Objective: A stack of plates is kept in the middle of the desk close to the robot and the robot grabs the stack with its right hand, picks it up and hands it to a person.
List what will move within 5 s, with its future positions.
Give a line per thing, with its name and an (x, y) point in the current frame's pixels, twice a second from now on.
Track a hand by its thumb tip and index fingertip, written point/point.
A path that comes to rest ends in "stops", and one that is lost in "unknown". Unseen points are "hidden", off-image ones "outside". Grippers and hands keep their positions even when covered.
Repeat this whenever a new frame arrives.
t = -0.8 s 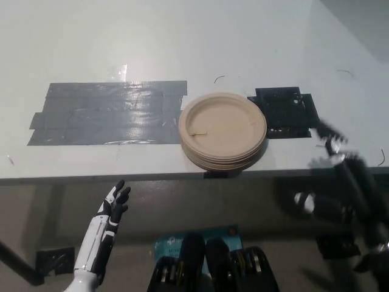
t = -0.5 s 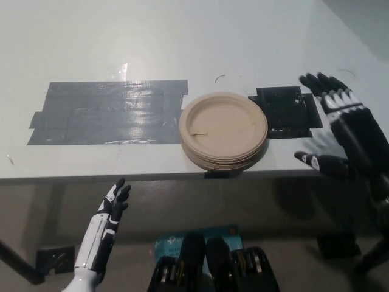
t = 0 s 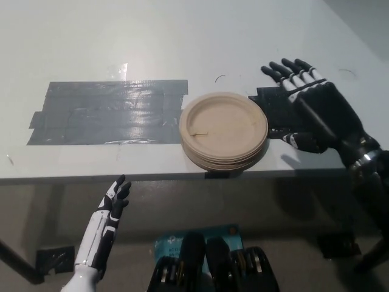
stack of beige plates: (223, 131) (223, 131) (223, 131) (222, 130) (221, 130) (220, 130) (216, 130) (213, 115) (216, 106) (218, 76) (217, 71)
left robot hand: (127, 202)/(123, 176) (127, 202)/(123, 175) (128, 200)/(124, 173) (128, 197)/(124, 171) (128, 195)/(125, 168) (128, 194)/(125, 167) (128, 191)/(125, 164) (129, 189)/(126, 163) (130, 188)/(127, 161) stops
right robot hand: (269, 135)/(262, 68) (264, 153)/(238, 94) (261, 155)/(234, 101) (260, 151)/(232, 100) (256, 157)/(227, 110) (251, 157)/(220, 117) (246, 154)/(213, 117) (234, 147)/(217, 113) (229, 138)/(222, 108) (227, 113)/(226, 82) (222, 109)/(223, 78)
human hand: outside outside outside outside outside outside outside outside (250, 6)/(230, 11) (239, 3)/(216, 14) (230, 22)/(203, 35)

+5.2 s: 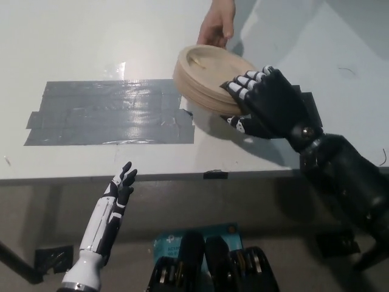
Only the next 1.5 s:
stack of beige plates: (216, 80) (200, 63) hidden hidden
right robot hand: (220, 116)/(220, 86) (203, 97)/(196, 63) (211, 116)/(198, 63) (227, 137)/(219, 64)
human hand: (229, 36)/(200, 47) (205, 35)/(187, 36) outside outside

